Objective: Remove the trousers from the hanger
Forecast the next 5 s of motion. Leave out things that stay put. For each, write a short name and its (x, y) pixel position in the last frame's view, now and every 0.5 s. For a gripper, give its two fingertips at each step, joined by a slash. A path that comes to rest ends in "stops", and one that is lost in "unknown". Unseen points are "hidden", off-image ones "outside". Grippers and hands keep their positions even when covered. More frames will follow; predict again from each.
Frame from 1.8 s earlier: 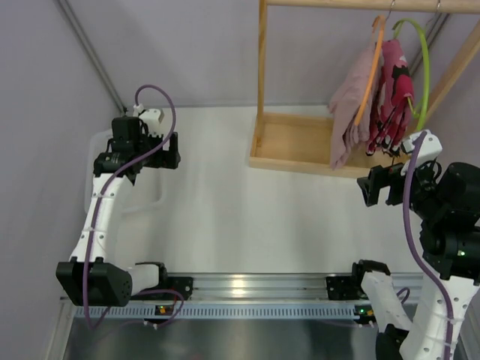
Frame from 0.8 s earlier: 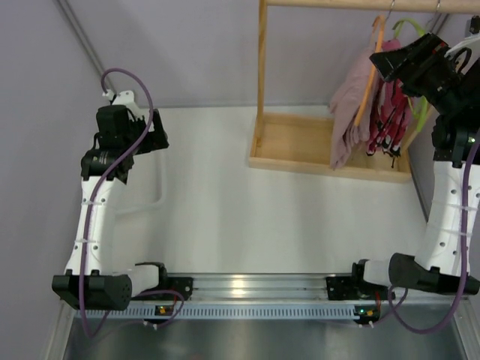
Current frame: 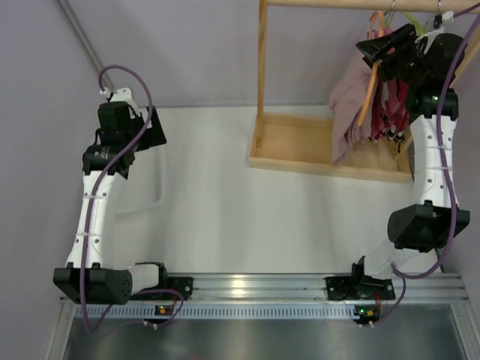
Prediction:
pale pink trousers: (353, 102) (353, 106) (344, 102) (334, 128) (333, 155) (338, 161) (344, 158) (346, 153) (341, 150) (338, 149) (328, 155)
orange hanger: (373, 65) (372, 66) (370, 66) (359, 92) (353, 115) (356, 121) (360, 119) (364, 115) (365, 113) (362, 112) (353, 125)
green hanger: (419, 60) (420, 66) (408, 67) (406, 65) (402, 60) (404, 61) (407, 63) (408, 64) (406, 64) (403, 64) (401, 66)
pink camouflage garment: (390, 92) (389, 101) (385, 99) (388, 106) (390, 97) stops
robot's left gripper: (132, 139)/(161, 134) (136, 134)/(165, 129) (146, 118)/(175, 119) (168, 129)/(193, 143) (248, 167)/(266, 194) (297, 185)/(315, 213) (322, 179)/(344, 204) (318, 172)/(341, 195) (310, 152)/(331, 170) (305, 158)/(324, 180) (306, 158)/(307, 158)
robot's right gripper: (359, 44)/(364, 56) (358, 44)/(358, 44) (359, 31)/(359, 31) (344, 72)/(344, 72) (337, 95)/(337, 95) (346, 92)/(346, 92) (348, 90)/(348, 91) (355, 80)/(355, 81) (354, 81)/(354, 82) (349, 83)/(349, 84) (339, 94)/(339, 95)

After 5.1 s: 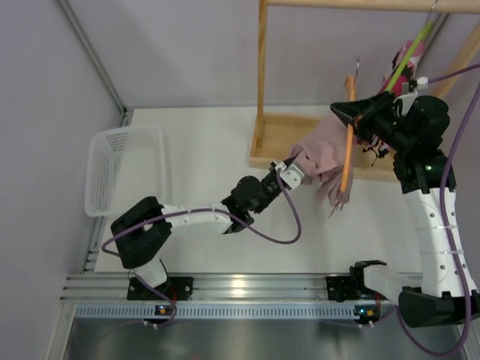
pale pink trousers: (324, 157) (307, 145) (251, 108) (151, 108) (94, 141) (125, 160) (139, 165) stops
orange hanger: (349, 130) (332, 142) (324, 171) (323, 170) (323, 165) (325, 158) (331, 151) (332, 129) (319, 104) (322, 128) (341, 158)
green hanger: (401, 67) (397, 65) (400, 69) (399, 69) (399, 70) (398, 70) (400, 69) (413, 60) (416, 47) (414, 60) (417, 84)
pink camouflage garment: (391, 99) (390, 93) (391, 95) (389, 95) (390, 98) (387, 105) (382, 113) (381, 120) (370, 113) (383, 117) (392, 130)
robot's left gripper: (303, 153)/(304, 154) (279, 102)/(279, 102) (233, 48)/(234, 48) (94, 35)/(94, 35) (46, 91)/(46, 91) (103, 132)/(103, 132) (109, 144)/(134, 139) (102, 111)/(136, 107) (119, 113)/(150, 111) (120, 118)/(151, 116) (122, 122)/(152, 120)
robot's right gripper: (333, 105)/(333, 105) (316, 126)/(316, 127) (305, 156)/(305, 156) (303, 156)/(303, 156) (303, 152)/(304, 152) (305, 145)/(305, 145) (311, 139)/(312, 140) (315, 117)/(315, 117) (301, 76)/(301, 77) (303, 110)/(303, 110) (328, 145)/(329, 145)

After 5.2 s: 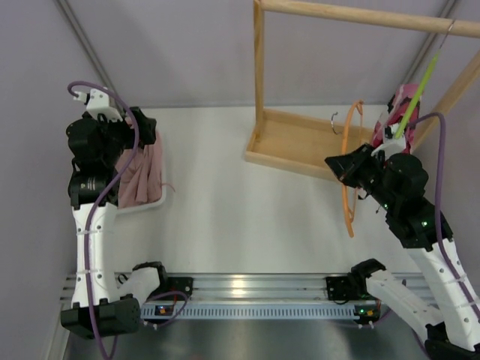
orange hanger: (349, 166) (346, 170) (342, 170) (337, 170) (335, 173) (334, 176) (333, 178) (334, 177) (335, 178) (334, 178) (329, 179)
pink camouflage garment: (392, 135) (392, 125) (396, 113) (397, 106) (398, 106) (399, 105) (400, 101) (405, 100) stops
robot's left gripper: (123, 122)/(153, 120) (127, 119)/(156, 118) (130, 116)/(159, 116) (134, 116)/(162, 117) (138, 116)/(165, 117) (194, 88)/(215, 96) (340, 104)/(354, 117) (370, 108)/(380, 115) (384, 120)/(389, 124) (387, 121)/(387, 121) (388, 120)/(389, 120)
robot's right gripper: (328, 157)/(329, 158) (323, 164)/(323, 164) (325, 158)/(325, 159) (320, 163)/(320, 163) (318, 169)/(318, 170) (316, 177)/(316, 177) (315, 176)/(315, 176) (316, 175)/(316, 175) (316, 176)/(317, 176) (316, 176)/(316, 176) (312, 172)/(312, 173)

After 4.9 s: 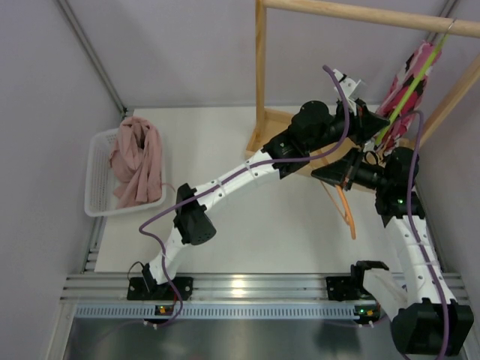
orange hanger: (330, 177) (326, 184) (324, 191) (324, 195) (324, 204) (326, 190) (331, 146) (313, 109) (304, 70) (296, 66) (295, 66)
green hanger: (412, 89) (420, 76) (421, 73) (420, 73) (412, 76) (415, 89) (436, 87) (437, 85) (435, 89) (420, 89) (414, 84)
pink camouflage garment: (403, 100) (408, 104) (409, 104) (408, 106) (397, 113) (392, 112) (397, 103) (396, 100) (401, 106) (395, 102) (404, 110)
robot's left gripper: (388, 120)/(388, 120) (388, 121)/(388, 121) (388, 121)/(388, 121) (383, 120)/(396, 131) (361, 109)/(381, 128) (332, 87)/(353, 106) (250, 63)/(279, 72) (196, 66)/(227, 68) (187, 64)/(218, 66) (184, 71)/(216, 73) (181, 92)/(211, 94)
robot's right gripper: (312, 172)/(312, 172) (305, 181)/(305, 181) (303, 190)/(303, 190) (303, 195)/(303, 195) (305, 205)/(305, 205) (310, 198)/(310, 198) (310, 144)/(310, 144) (298, 89)/(298, 90) (289, 44)/(289, 45) (281, 46)/(282, 47) (282, 67)/(296, 83)

